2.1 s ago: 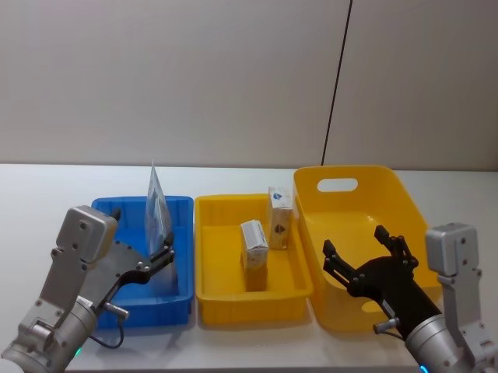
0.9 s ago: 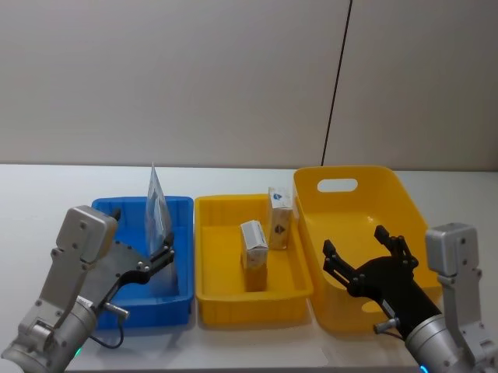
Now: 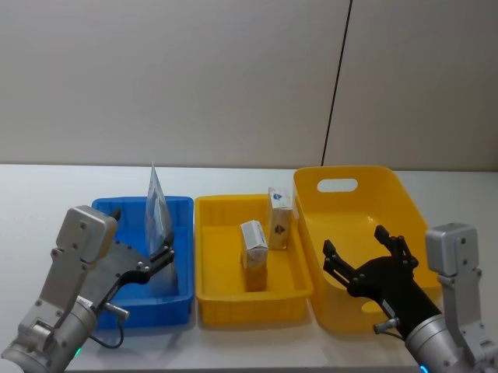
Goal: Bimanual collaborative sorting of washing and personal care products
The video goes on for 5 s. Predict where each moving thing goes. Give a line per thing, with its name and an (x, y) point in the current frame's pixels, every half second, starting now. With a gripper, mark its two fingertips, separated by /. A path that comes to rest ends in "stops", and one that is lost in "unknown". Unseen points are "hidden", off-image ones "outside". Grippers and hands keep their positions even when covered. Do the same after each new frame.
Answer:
white soap box: (254, 256) (254, 256) (254, 256) (254, 256) (254, 256) (254, 256) (254, 256) (254, 256) (249, 255) (246, 248) (242, 240)
robot's right gripper: (326, 243)/(376, 228) (321, 239)/(371, 222) (312, 223)/(361, 208) (290, 223)/(336, 208) (262, 231)/(306, 215) (241, 239)/(283, 220) (232, 246)/(272, 226) (226, 253)/(265, 230) (226, 253)/(256, 233) (233, 248)/(247, 239) (234, 248)/(246, 240)

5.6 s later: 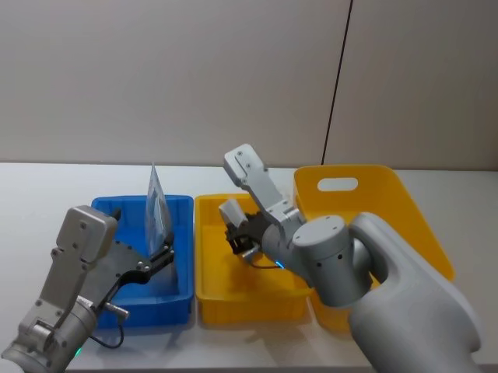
white soap box: (238, 230) (243, 181) (295, 143) (359, 149) (370, 182) (362, 241) (353, 282) stops
blue and white cleanser tube: (162, 249) (162, 249) (162, 249) (162, 249) (162, 249) (162, 249) (162, 249) (162, 249) (162, 249) (163, 249) (172, 250)
robot's left gripper: (121, 212)/(171, 237) (121, 212)/(171, 237) (121, 212)/(171, 237) (121, 212)/(171, 237) (121, 212)/(171, 237) (121, 212)/(171, 237) (122, 212)/(173, 236) (134, 221)/(184, 239) (148, 227)/(196, 243) (155, 227)/(202, 244) (166, 229)/(196, 241)
robot's right gripper: (229, 225)/(241, 217) (234, 177)/(247, 169) (290, 135)/(305, 128) (355, 147)/(371, 141) (365, 163)/(379, 158) (357, 170)/(389, 159) (351, 175)/(398, 158) stops

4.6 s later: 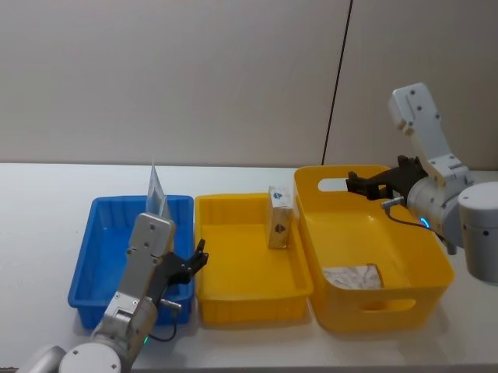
blue and white cleanser tube: (163, 249) (174, 250) (177, 251) (177, 251) (181, 234) (196, 190) (229, 137) (267, 105) (278, 95) stops
robot's left gripper: (156, 227)/(202, 244) (169, 230)/(193, 240) (175, 234)/(186, 239) (175, 234)/(186, 239) (179, 220)/(190, 224) (192, 171)/(204, 175) (226, 117)/(238, 122) (272, 82)/(283, 89) (277, 77)/(288, 84) (281, 76)/(292, 82) (281, 79)/(291, 85)
robot's right gripper: (351, 175)/(398, 159) (351, 175)/(398, 159) (351, 175)/(398, 159) (351, 175)/(398, 159) (351, 175)/(398, 159) (351, 175)/(398, 158) (333, 168)/(378, 149) (301, 162)/(342, 136) (292, 172)/(328, 135) (323, 196)/(353, 150) (335, 181)/(366, 133)

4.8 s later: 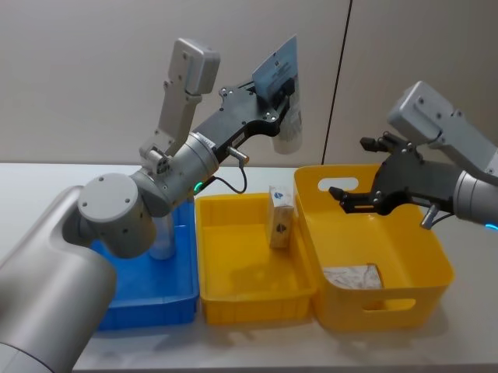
blue and white cleanser tube: (282, 94) (282, 99) (282, 102) (283, 107) (284, 111) (282, 113) (281, 114) (281, 115) (284, 113) (302, 105) (320, 97)
robot's left gripper: (281, 77)/(292, 83) (280, 82)/(291, 88) (281, 85)/(292, 91) (283, 90)/(294, 96) (284, 94)/(294, 100) (284, 95)/(294, 101) (283, 96)/(293, 102) (283, 95)/(293, 101) (282, 93)/(297, 102) (272, 86)/(308, 108) (268, 85)/(311, 111)
robot's right gripper: (332, 190)/(362, 142) (329, 169)/(363, 123) (303, 164)/(339, 124) (284, 159)/(319, 121) (270, 155)/(303, 117) (261, 154)/(292, 119) (264, 147)/(281, 127) (265, 145)/(279, 130) (266, 145)/(278, 131) (269, 142)/(279, 131) (313, 117)/(322, 110)

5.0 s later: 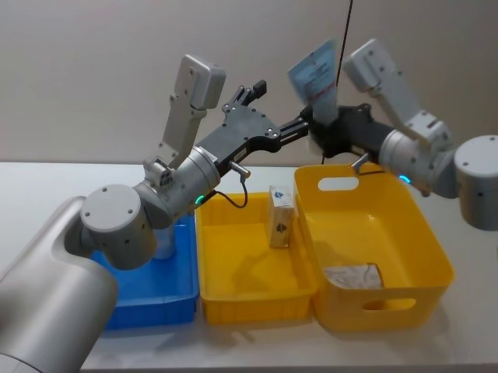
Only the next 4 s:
blue and white cleanser tube: (320, 97) (374, 93) (392, 111) (380, 134) (366, 152) (353, 174) (341, 201) (345, 234) (345, 234)
robot's right gripper: (313, 117)/(322, 110) (369, 111)/(379, 106) (384, 131)/(392, 128) (366, 162)/(373, 159) (351, 188)/(358, 185) (355, 176)/(361, 173) (351, 166)/(371, 156) (346, 166)/(381, 149) (346, 165)/(382, 147)

